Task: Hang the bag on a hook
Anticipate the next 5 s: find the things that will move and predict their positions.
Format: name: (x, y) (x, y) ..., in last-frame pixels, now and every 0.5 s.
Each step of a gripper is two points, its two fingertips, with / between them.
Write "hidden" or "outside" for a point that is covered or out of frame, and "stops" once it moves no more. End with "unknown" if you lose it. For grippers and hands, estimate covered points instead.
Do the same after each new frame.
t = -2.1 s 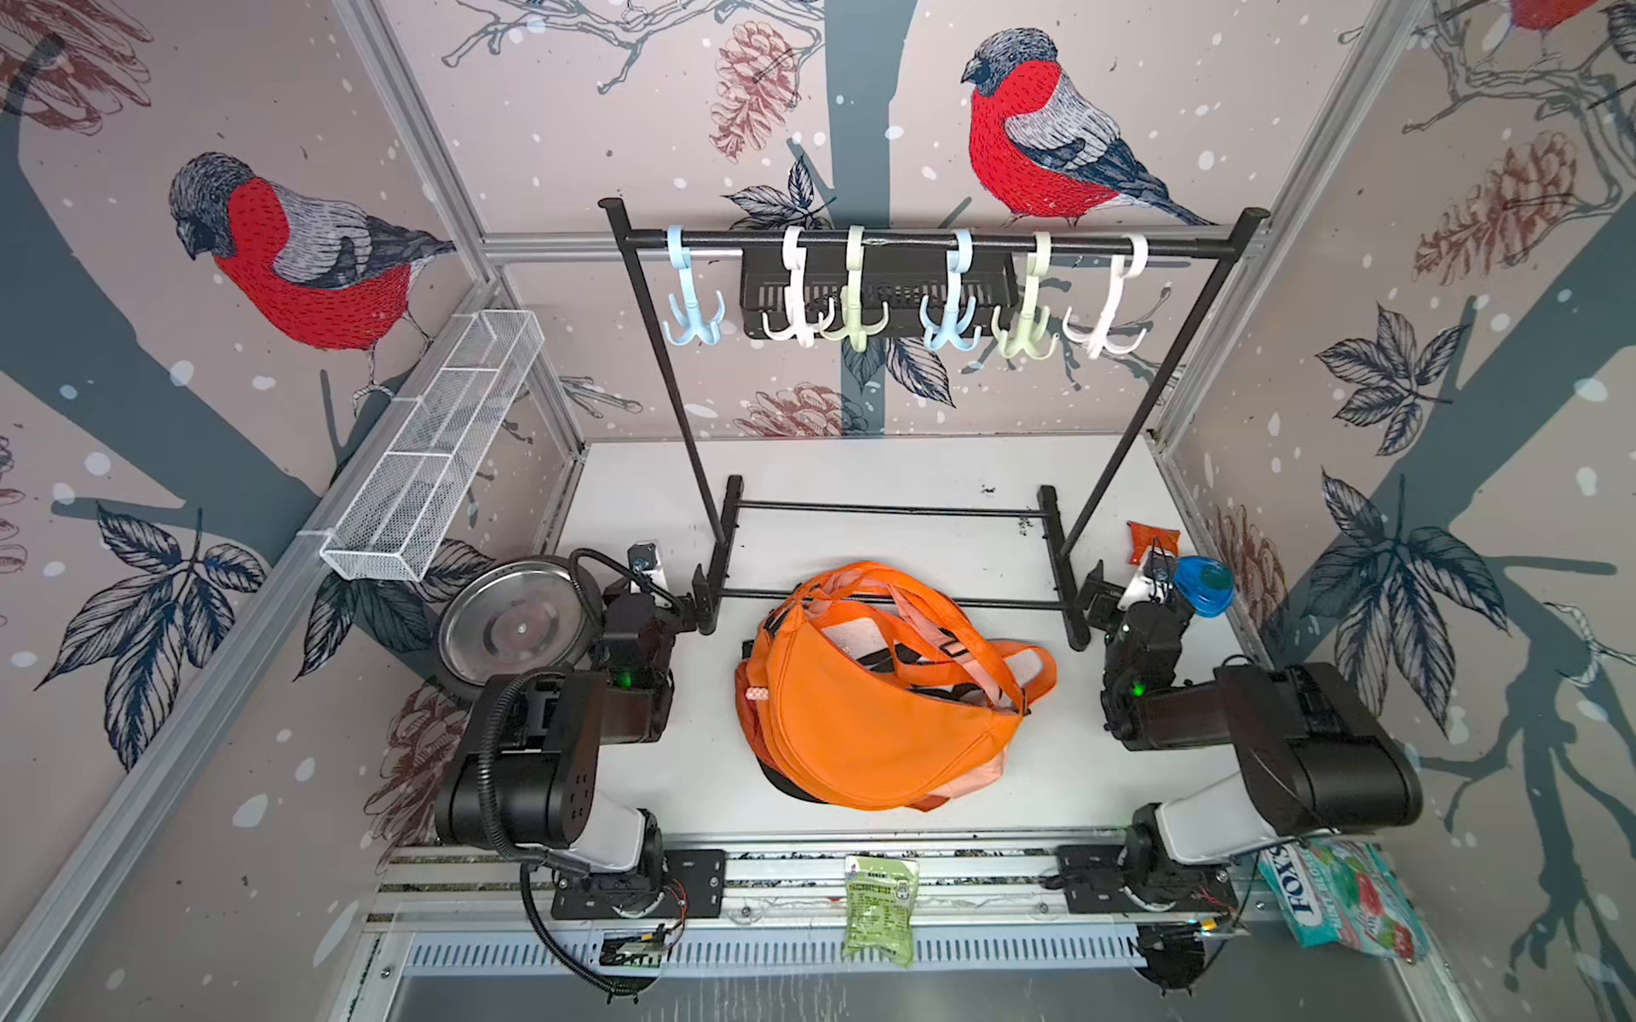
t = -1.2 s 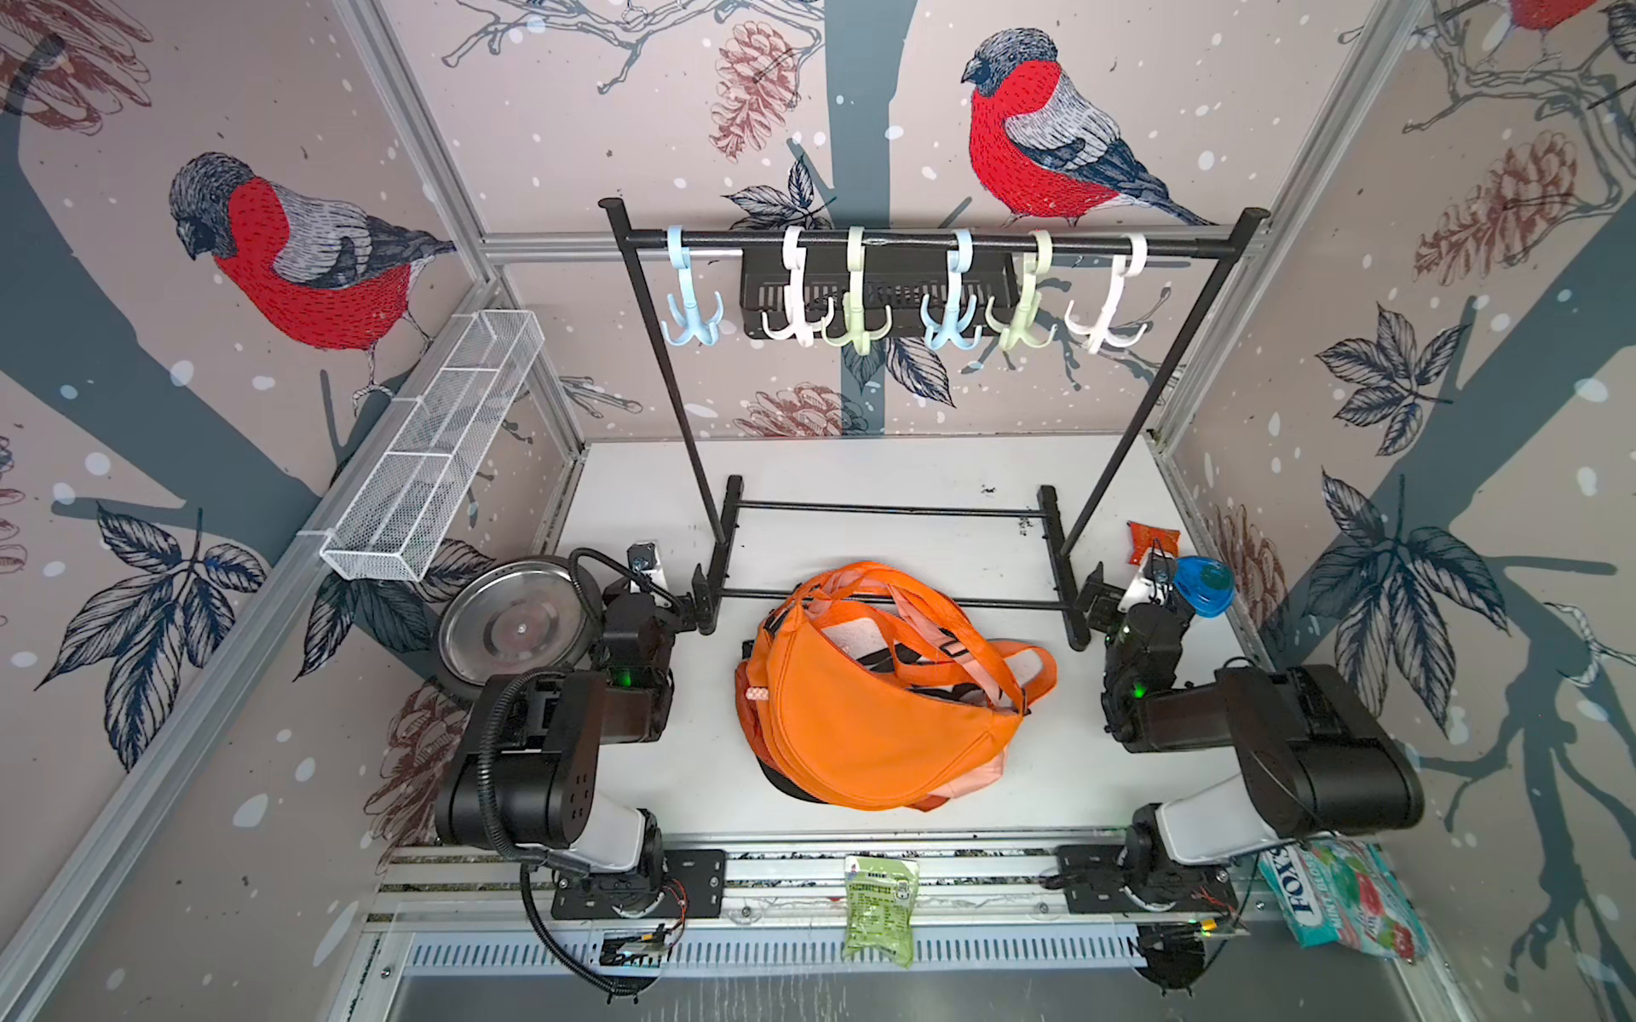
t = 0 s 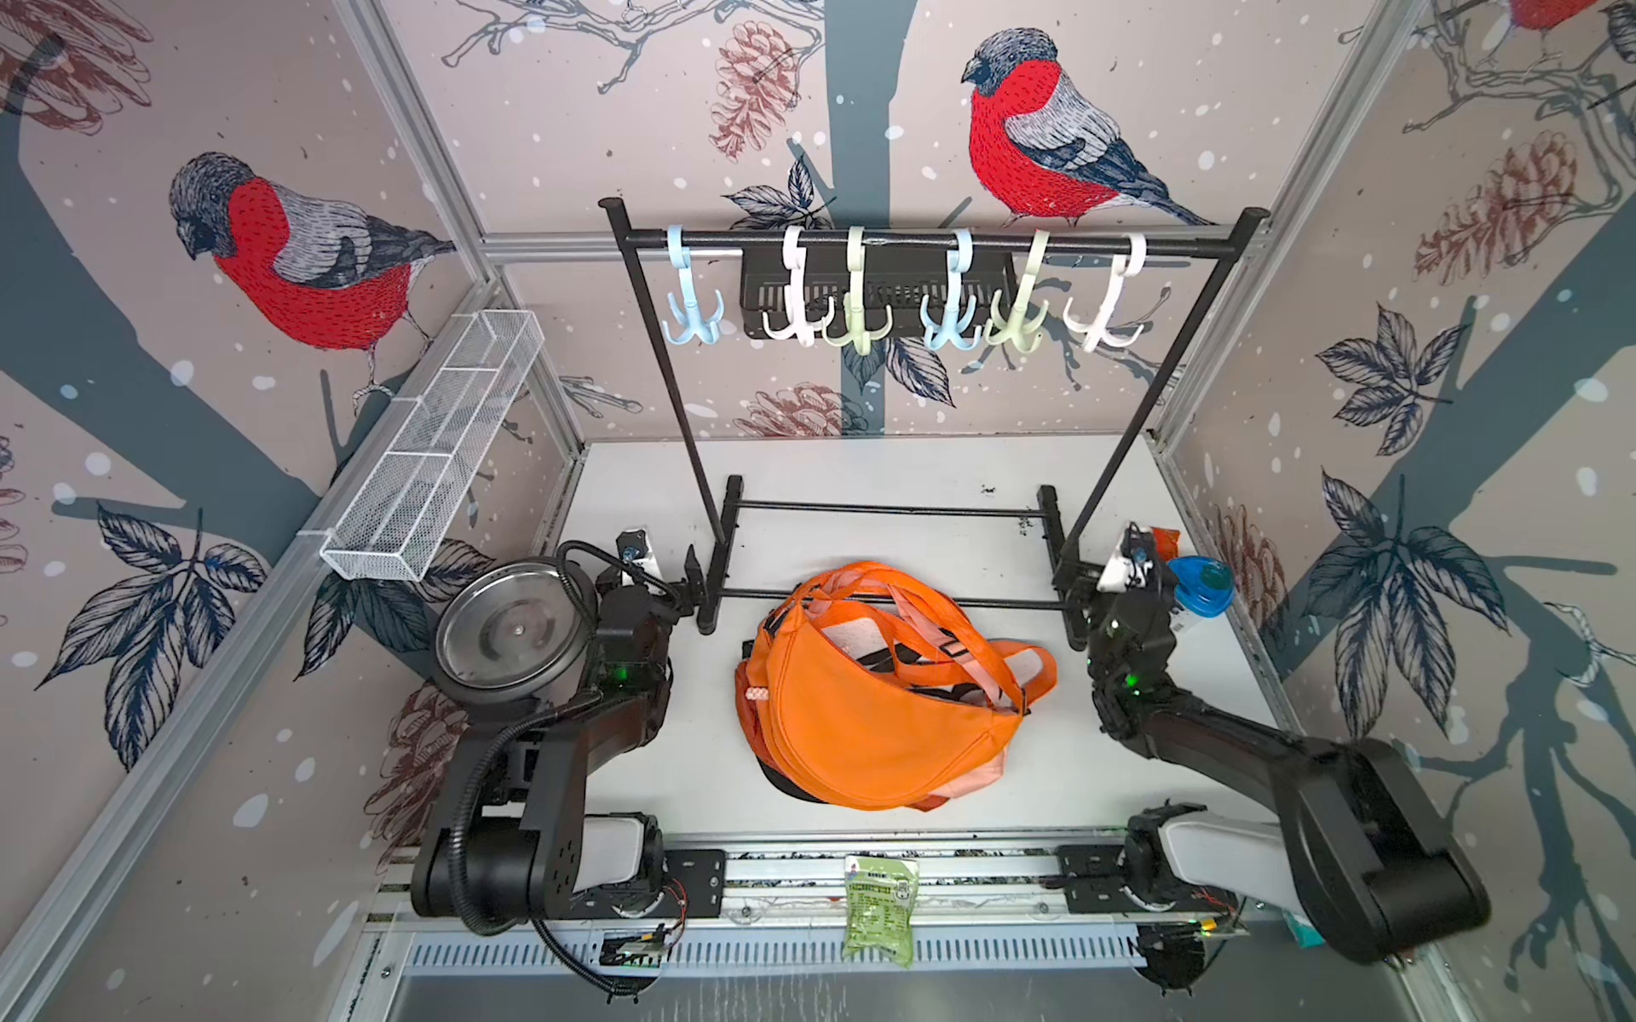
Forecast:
orange crescent bag: (882, 715) (882, 715) (882, 715) (882, 715) (882, 715) (880, 698) (875, 651) (960, 567) (916, 564) stops
robot's left gripper: (631, 556)/(693, 549) (654, 534)/(716, 521) (708, 530)/(769, 526) (738, 553)/(796, 553) (720, 570)/(778, 569) (710, 570)/(767, 568) (707, 559)/(759, 566) (829, 577)/(863, 593) (891, 555)/(920, 564) (892, 556)/(922, 560) (889, 561)/(896, 561)
robot's right gripper: (1079, 535)/(1150, 550) (1072, 523)/(1134, 544) (1001, 540)/(1070, 533) (889, 652)/(939, 594) (835, 800)/(864, 711) (847, 804)/(867, 748) (897, 692)/(900, 688) (976, 584)/(980, 581) (932, 587)/(936, 583) (916, 593)/(920, 590) (887, 614)/(892, 609)

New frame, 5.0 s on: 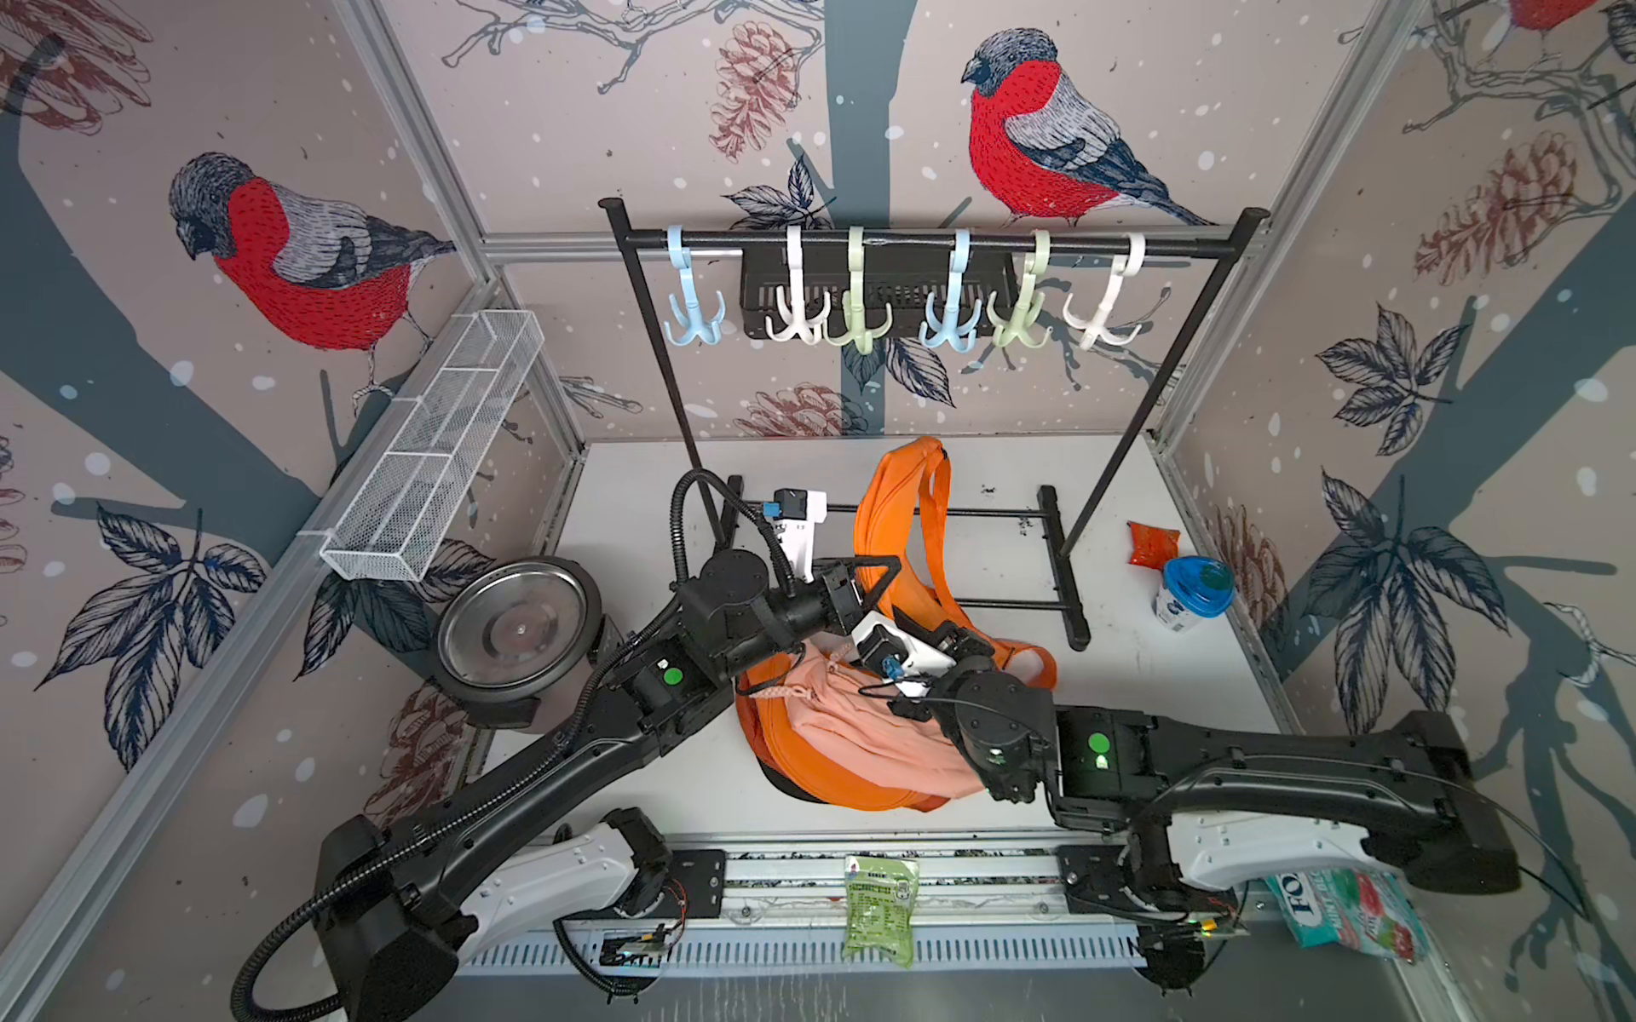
orange crescent bag: (907, 567) (910, 575) (913, 575) (911, 575) (905, 577) (900, 588) (913, 600) (951, 583) (987, 552) (1012, 519) (1017, 516)
robot's left gripper: (887, 560)/(897, 560) (879, 563)/(883, 565) (879, 570)/(883, 573) (878, 576)/(882, 579) (870, 580)/(874, 584) (855, 593)/(859, 597) (873, 628)/(876, 632) (894, 639)/(898, 645) (933, 637)/(937, 644) (969, 637)/(974, 644) (981, 640)/(985, 647)
robot's right gripper: (888, 612)/(892, 608) (943, 585)/(1011, 537) (1004, 565)/(1049, 558) (970, 581)/(1001, 575) (943, 569)/(963, 562) (956, 554)/(958, 554) (1041, 485)/(1043, 485) (1152, 435)/(1155, 435) (1170, 380)/(1173, 380) (1158, 346)/(1161, 346) (1140, 341)/(1143, 341)

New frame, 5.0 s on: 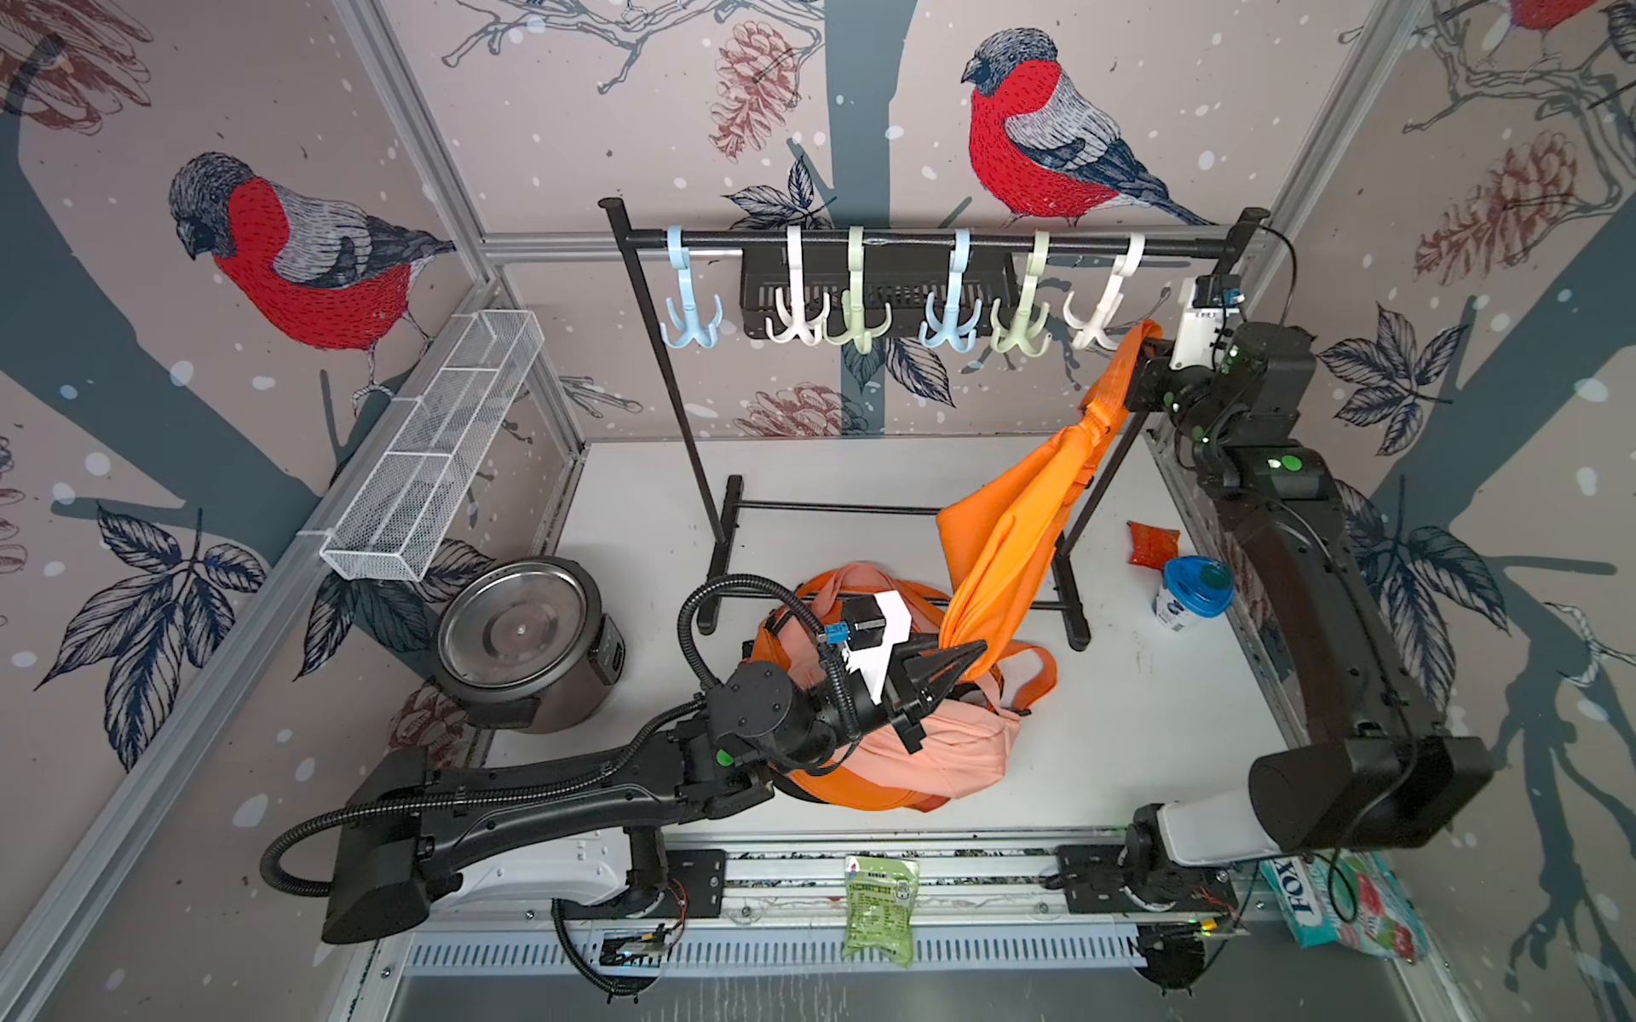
orange crescent bag: (1017, 516) (1017, 508) (1014, 519) (1015, 547) (1020, 575) (1016, 582) (1104, 498) (1058, 511) (1044, 489) (1053, 496) (1060, 507)
robot's left gripper: (981, 640)/(985, 647) (982, 635)/(986, 642) (980, 644)/(984, 651) (974, 642)/(978, 648) (983, 651)/(988, 656) (961, 621)/(980, 638) (931, 605)/(968, 633) (858, 587)/(898, 605) (780, 583)/(816, 584) (785, 591)/(819, 600) (773, 589)/(808, 602)
robot's right gripper: (1140, 341)/(1143, 341) (1143, 320)/(1146, 320) (1118, 349)/(1121, 349) (1112, 363)/(1125, 362) (1116, 386)/(1141, 386) (1146, 393)/(1168, 395) (1152, 409)/(1190, 414) (1096, 456)/(1163, 457) (962, 591)/(1015, 545) (905, 732)/(931, 666) (894, 766)/(915, 708)

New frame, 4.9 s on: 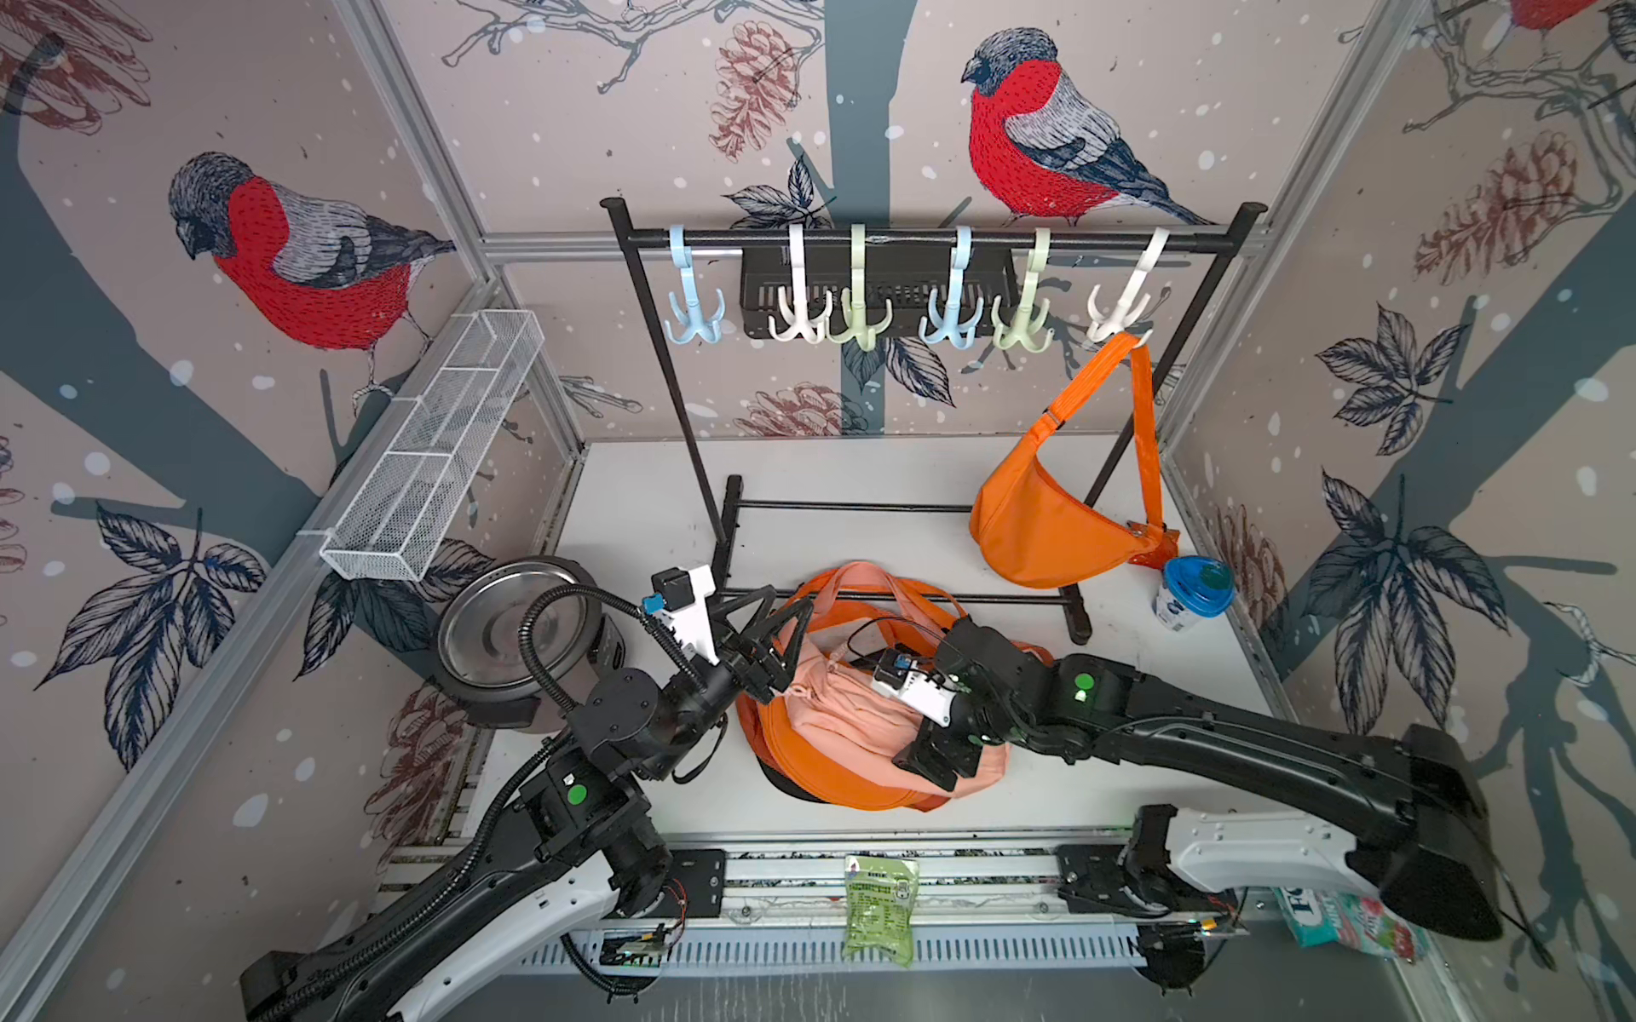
pink waist bag: (887, 715) (886, 704) (893, 676) (935, 580) (930, 569) (925, 577) (936, 590) (918, 629) (890, 614) stops
robot's left gripper: (775, 589)/(809, 601) (766, 591)/(801, 604) (773, 587)/(806, 604) (837, 595)/(866, 620) (906, 594)/(931, 622) (914, 581)/(941, 602) (920, 584)/(932, 590) (900, 600)/(902, 601) (872, 598)/(874, 600) stops
robot's right gripper: (896, 763)/(918, 703) (894, 737)/(896, 730) (911, 659)/(913, 655) (980, 582)/(984, 579) (954, 587)/(958, 584) (921, 613)/(927, 609) (915, 611)/(926, 604) (904, 627)/(955, 591) (999, 569)/(1064, 547) (958, 601)/(1002, 593) (927, 638)/(956, 631)

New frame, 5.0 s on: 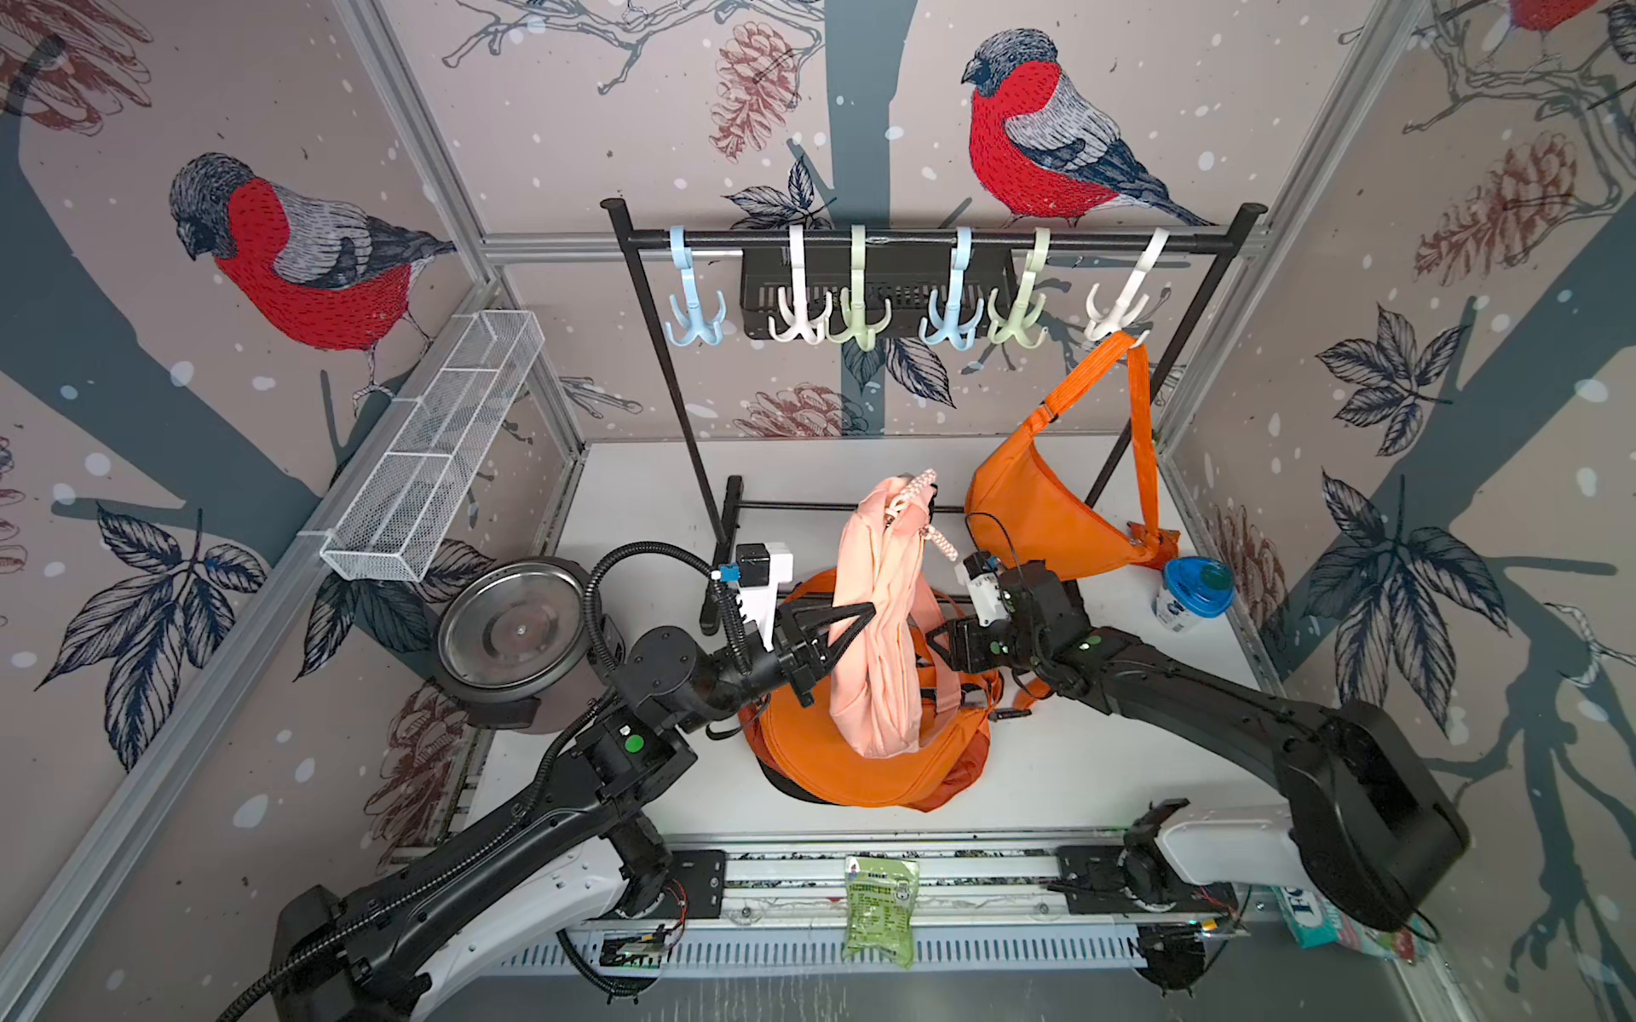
orange crescent bag: (1053, 501) (1053, 501) (1052, 501) (1051, 501) (1052, 501) (1055, 501) (1056, 501) (1056, 501) (1087, 480) (1104, 469) (1102, 480)
pink waist bag: (889, 618) (879, 616) (880, 609) (889, 598) (911, 561) (938, 532) (941, 535) (955, 547) (989, 495) (961, 479) (985, 528)
robot's left gripper: (870, 604)/(872, 606) (857, 612)/(858, 615) (843, 614)/(844, 616) (853, 632)/(855, 635) (874, 614)/(876, 617) (902, 613)/(904, 616) (907, 619)/(909, 622) (884, 605)/(903, 629) (858, 595)/(891, 625) (826, 596)/(861, 623) (799, 597)/(837, 619)
robot's right gripper: (927, 638)/(956, 631) (942, 601)/(944, 601) (1010, 508)/(1013, 507) (1048, 465)/(1051, 464) (1095, 369)/(1099, 369) (1081, 333)/(1084, 333) (1058, 360)/(1062, 359) (1071, 373)/(1083, 371) (1080, 384)/(1094, 383) (1062, 417)/(1115, 411) (1000, 490)/(1070, 463)

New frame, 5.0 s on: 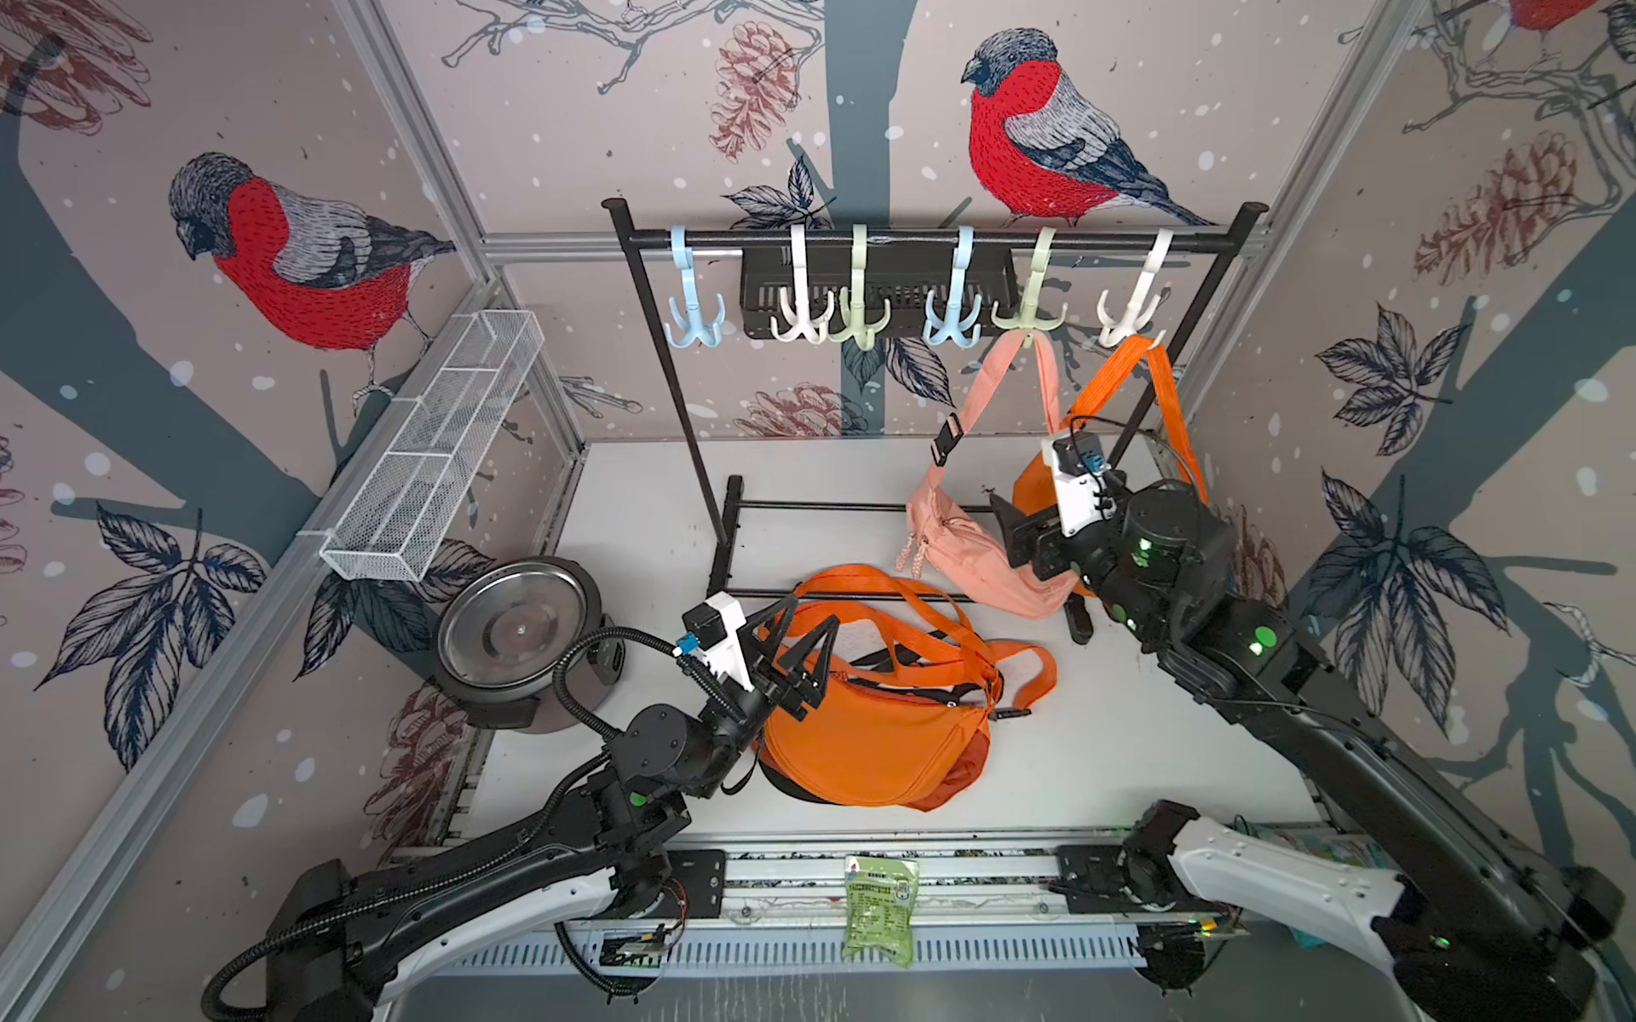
orange crescent bag: (1102, 480) (1071, 496) (1068, 491) stops
pink waist bag: (987, 531) (971, 496) (979, 485) (992, 524) (982, 499) stops
orange crescent bag: (869, 723) (869, 723) (869, 723) (867, 715) (863, 677) (884, 605) (894, 574) (910, 574) (907, 597) (902, 586) (897, 601)
robot's left gripper: (796, 597)/(835, 618) (755, 597)/(797, 610) (742, 602)/(785, 611) (734, 601)/(776, 608) (729, 595)/(771, 603) (810, 574)/(861, 595) (883, 582)/(931, 602) (892, 582)/(895, 583) (875, 597)/(879, 600) (864, 606)/(867, 610) (853, 628)/(856, 634)
robot's right gripper: (994, 496)/(1062, 467) (913, 628)/(961, 566) (860, 773)/(881, 692) (854, 814)/(870, 747) (859, 758)/(862, 748) (896, 639)/(902, 634) (899, 624)/(906, 618) (898, 639)/(916, 623) (961, 594)/(1023, 563) stops

